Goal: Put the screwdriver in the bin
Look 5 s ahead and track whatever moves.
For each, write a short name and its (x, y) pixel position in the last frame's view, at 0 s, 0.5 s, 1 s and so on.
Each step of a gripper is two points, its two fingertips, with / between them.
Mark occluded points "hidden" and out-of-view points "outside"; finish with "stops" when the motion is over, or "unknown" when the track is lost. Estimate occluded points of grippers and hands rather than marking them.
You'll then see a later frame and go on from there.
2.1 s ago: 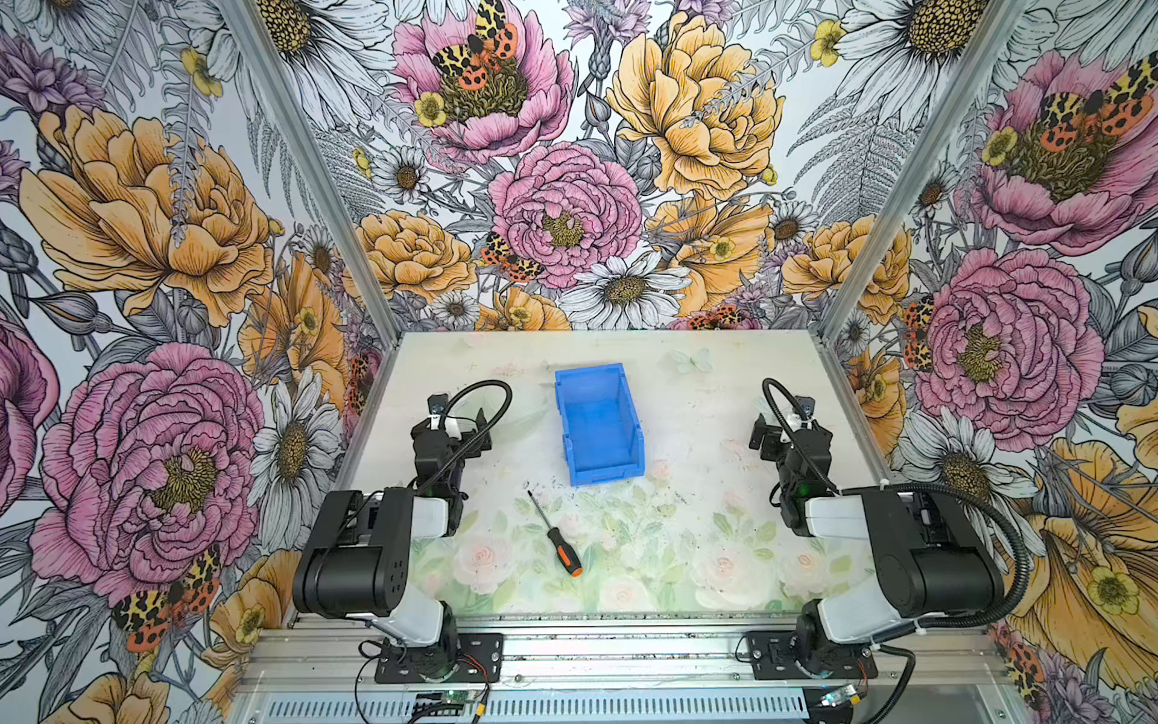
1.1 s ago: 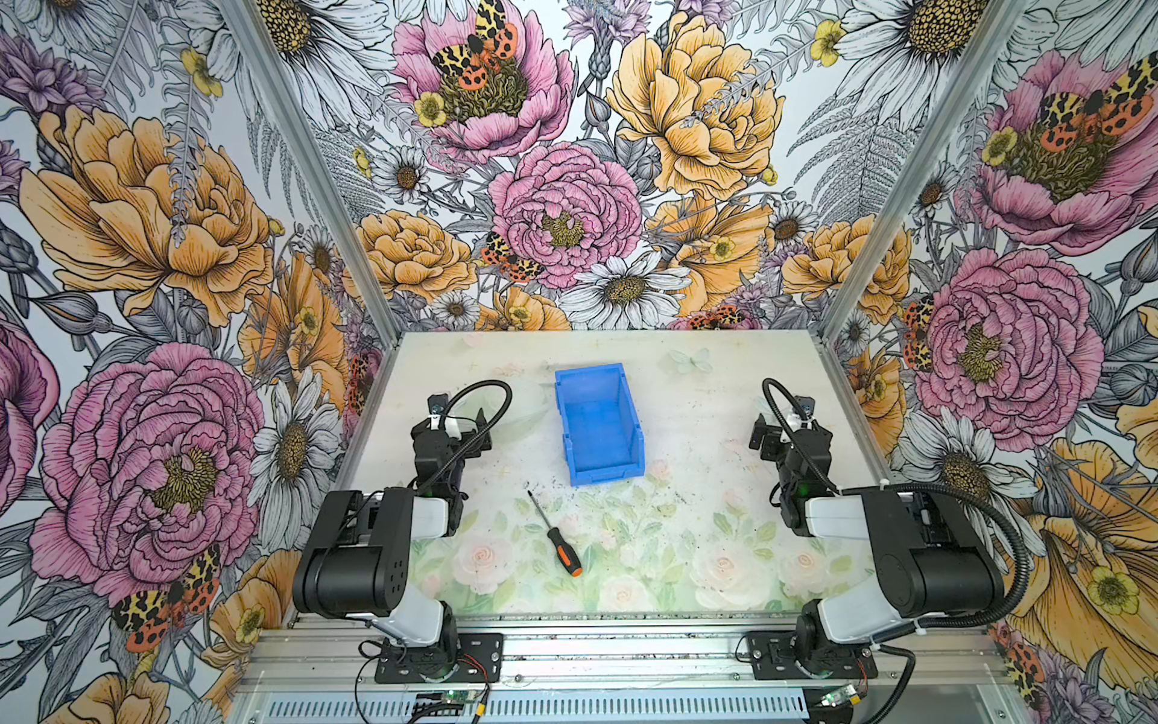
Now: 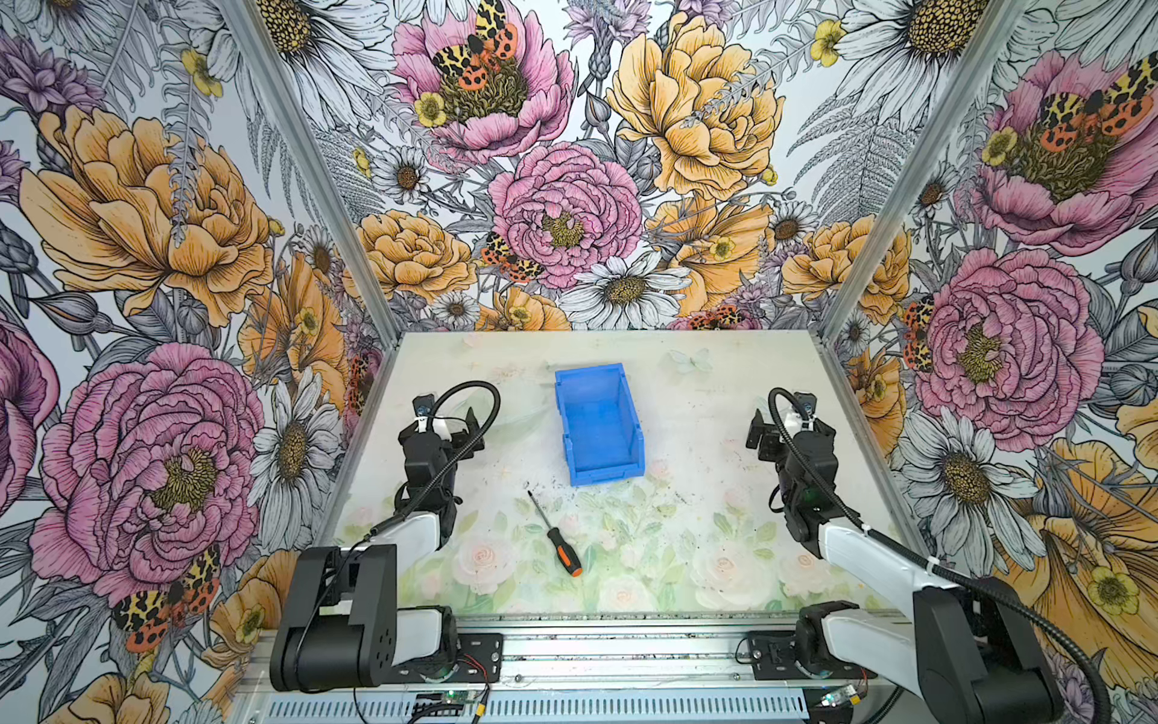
black and orange screwdriver: (555, 536) (555, 536) (555, 536) (555, 536) (555, 536) (555, 536) (555, 536) (559, 536) (562, 536) (558, 526) (540, 493)
robot's left gripper: (424, 418)/(472, 411) (430, 428)/(478, 420) (440, 439)/(490, 428) (467, 478)/(513, 459) (495, 515)/(539, 493) (513, 540)/(558, 518) (530, 551)/(575, 533) (545, 550)/(576, 539) (555, 547)/(568, 542) (551, 532)/(564, 527) (529, 498)/(542, 492)
robot's right gripper: (759, 412)/(810, 418) (762, 416)/(815, 428) (748, 421)/(799, 434) (723, 450)/(770, 460) (721, 454)/(767, 463) (719, 466)/(765, 473) (720, 469)/(766, 475) (721, 469)/(767, 475) (722, 469)/(769, 475) (725, 468)/(773, 474) (728, 464)/(776, 469)

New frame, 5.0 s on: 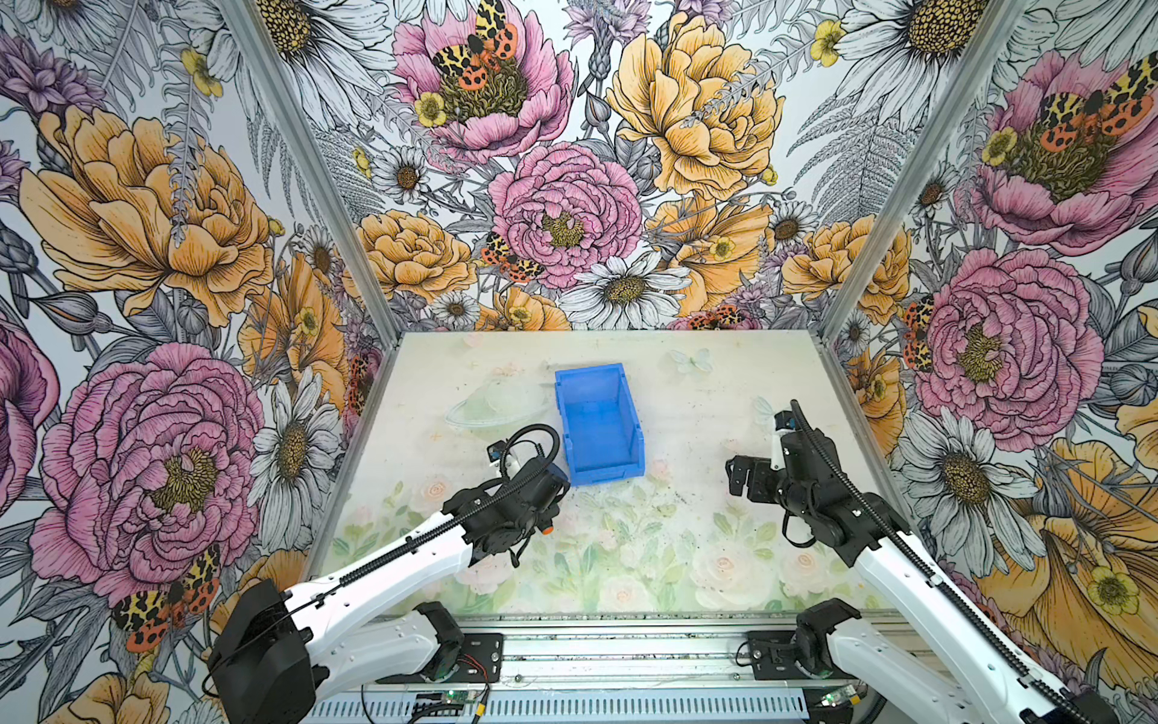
black and orange screwdriver: (539, 496) (557, 453) (596, 418) (610, 418) (610, 422) (608, 433) (608, 436) (608, 436) (608, 436) (608, 436) hidden
robot's left gripper: (529, 500)/(542, 494) (549, 453)/(563, 449) (594, 415)/(607, 413) (608, 420)/(620, 418) (606, 425)/(617, 423) (604, 438)/(614, 436) (604, 443)/(614, 441) (604, 442)/(614, 441) (600, 444)/(617, 441) (596, 429)/(621, 425) (568, 436)/(616, 431)
robot's right gripper: (728, 465)/(776, 469) (728, 463)/(777, 467) (732, 458)/(781, 462) (736, 455)/(787, 461) (735, 455)/(785, 462) (735, 453)/(785, 461) (736, 453)/(786, 461) (738, 454)/(788, 463) (739, 453)/(789, 462) (745, 449)/(795, 458) (752, 453)/(803, 463)

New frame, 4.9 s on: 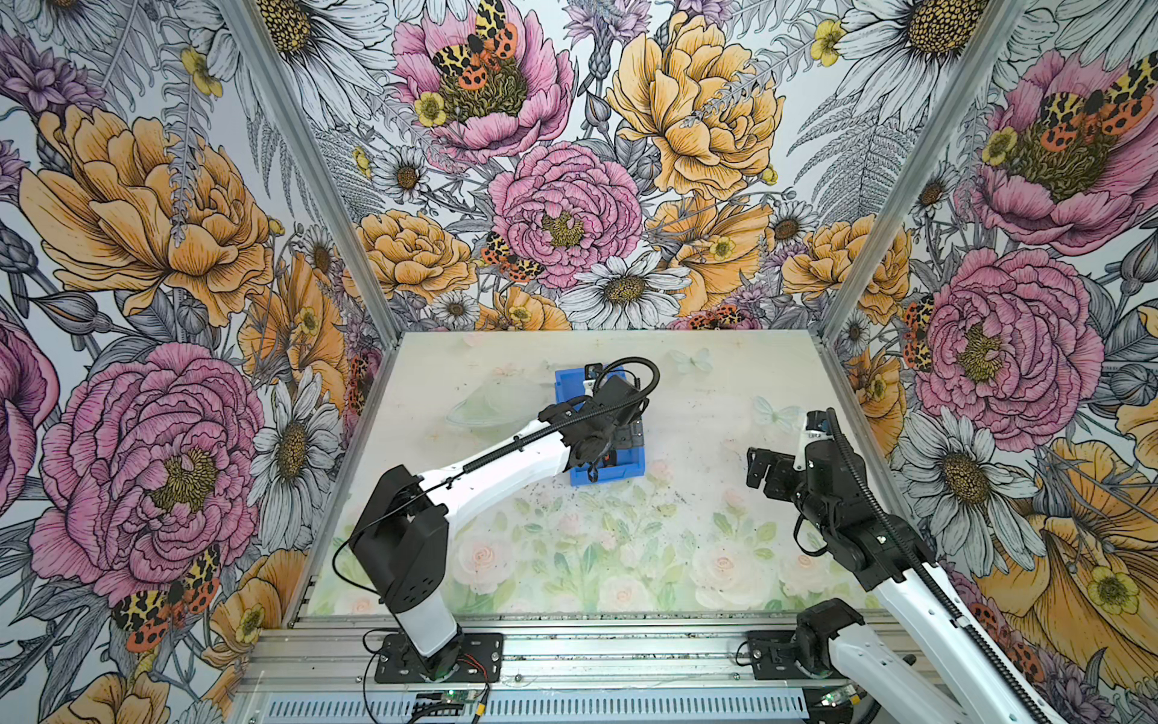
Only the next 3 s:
robot's left gripper: (583, 428)/(631, 424) (512, 443)/(563, 437) (440, 469)/(491, 460) (422, 480)/(473, 471) (429, 454)/(476, 447) (440, 425)/(485, 422) (440, 421)/(485, 418)
robot's right gripper: (751, 451)/(801, 461) (761, 458)/(813, 470) (790, 468)/(845, 482) (774, 465)/(827, 473) (765, 443)/(814, 450) (766, 416)/(813, 423) (760, 416)/(807, 423)

